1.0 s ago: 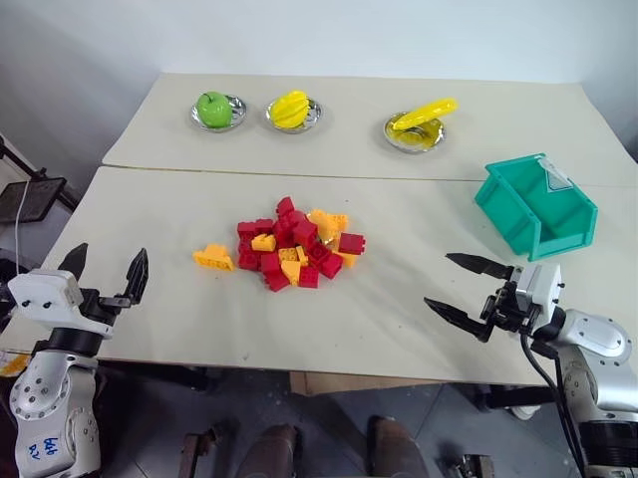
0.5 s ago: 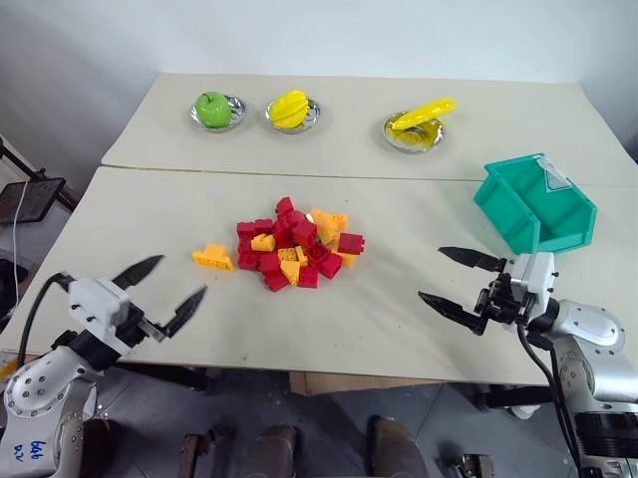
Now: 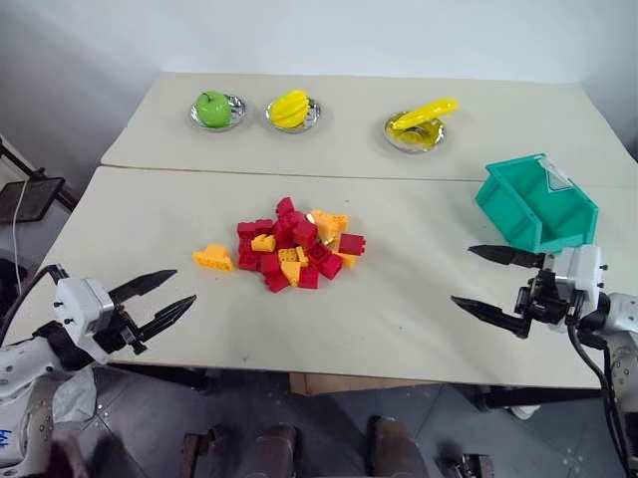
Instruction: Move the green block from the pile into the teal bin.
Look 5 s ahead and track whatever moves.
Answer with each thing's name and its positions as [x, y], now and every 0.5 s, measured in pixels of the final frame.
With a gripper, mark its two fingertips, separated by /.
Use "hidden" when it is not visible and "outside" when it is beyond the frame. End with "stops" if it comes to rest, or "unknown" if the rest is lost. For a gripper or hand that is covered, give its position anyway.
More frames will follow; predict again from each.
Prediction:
small yellow block: [302, 256] [301, 257] [303, 256] [304, 256] [304, 256] [304, 256] [306, 256] [300, 257] [296, 255] [290, 247] [285, 241]
red block: [352, 244] [351, 244] [353, 244] [354, 244] [364, 240] [374, 236] [376, 237] [370, 236] stops
red block: [331, 264] [330, 265] [332, 264] [333, 264] [332, 264] [333, 265] [334, 265] [330, 264] [329, 267] [337, 280] [340, 286]
long yellow block: [263, 243] hidden hidden hidden hidden [270, 234] [274, 233] hidden hidden hidden hidden
left gripper: [178, 270]/[197, 295] [223, 259]/[232, 270] [266, 230]/[271, 237] [307, 221]/[310, 225] [266, 227]/[272, 241] [215, 244]/[231, 269] [226, 236]/[248, 266] [272, 225]/[289, 248] [300, 221]/[314, 240] [298, 228]/[311, 249] [297, 229]/[309, 249]
right gripper: [467, 248]/[450, 296] [473, 243]/[450, 287] [469, 239]/[442, 282] [467, 238]/[437, 279] [463, 244]/[433, 284] [460, 248]/[430, 289] stops

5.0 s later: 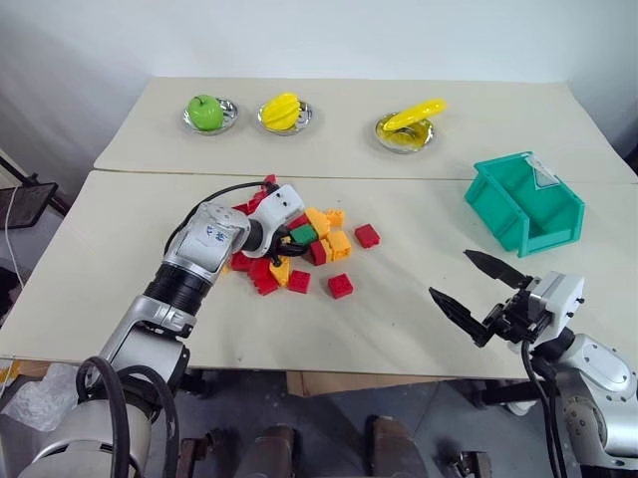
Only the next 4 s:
green block: [303, 235] [333, 227] [412, 273] [422, 280] [425, 281] [424, 281] [420, 280] [442, 276] [484, 234]
small yellow block: [285, 241] [313, 228] [391, 267] [402, 276] [405, 277] [403, 277] stops
left gripper: [297, 229]/[309, 249] [328, 220]/[336, 241] [408, 262]/[407, 284] [428, 222]/[426, 262] [292, 215]/[302, 262] [254, 243]/[267, 291] [277, 259]/[288, 309] [284, 246]/[299, 297] [282, 212]/[306, 260]
right gripper: [464, 251]/[429, 288] [492, 267]/[453, 301] [560, 303]/[510, 330] [571, 298]/[519, 326] [561, 293]/[520, 326] [511, 285]/[486, 320] [435, 264]/[429, 301] [442, 261]/[436, 286] [492, 222]/[477, 242]

